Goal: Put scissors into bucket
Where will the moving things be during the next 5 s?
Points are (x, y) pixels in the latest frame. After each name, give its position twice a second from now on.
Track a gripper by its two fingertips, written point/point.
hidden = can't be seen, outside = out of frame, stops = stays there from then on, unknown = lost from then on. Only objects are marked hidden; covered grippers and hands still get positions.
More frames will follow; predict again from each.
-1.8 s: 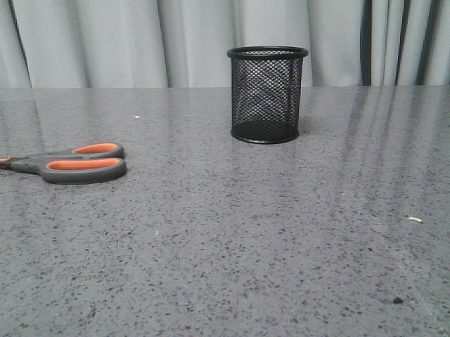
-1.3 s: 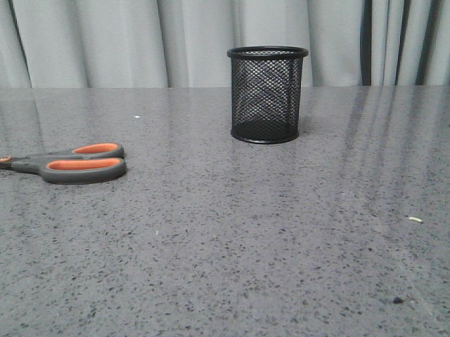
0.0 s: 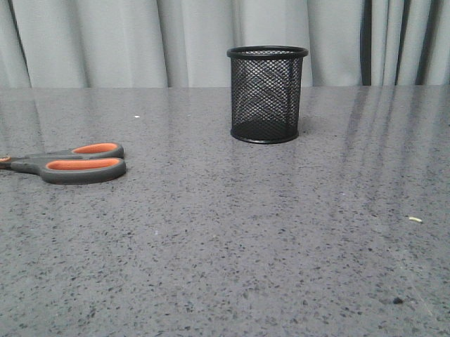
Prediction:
robot's left gripper: outside outside outside outside outside (1, 111)/outside (24, 152)/(0, 169) (25, 158)/outside (17, 161)/(3, 169) (52, 2)/(43, 10) outside

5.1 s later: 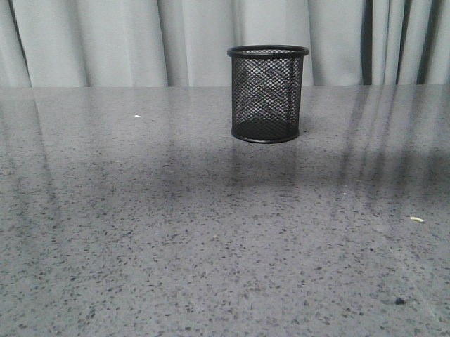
gray and orange scissors: hidden hidden hidden hidden (309, 3) (305, 19) (302, 36) (300, 47) stops

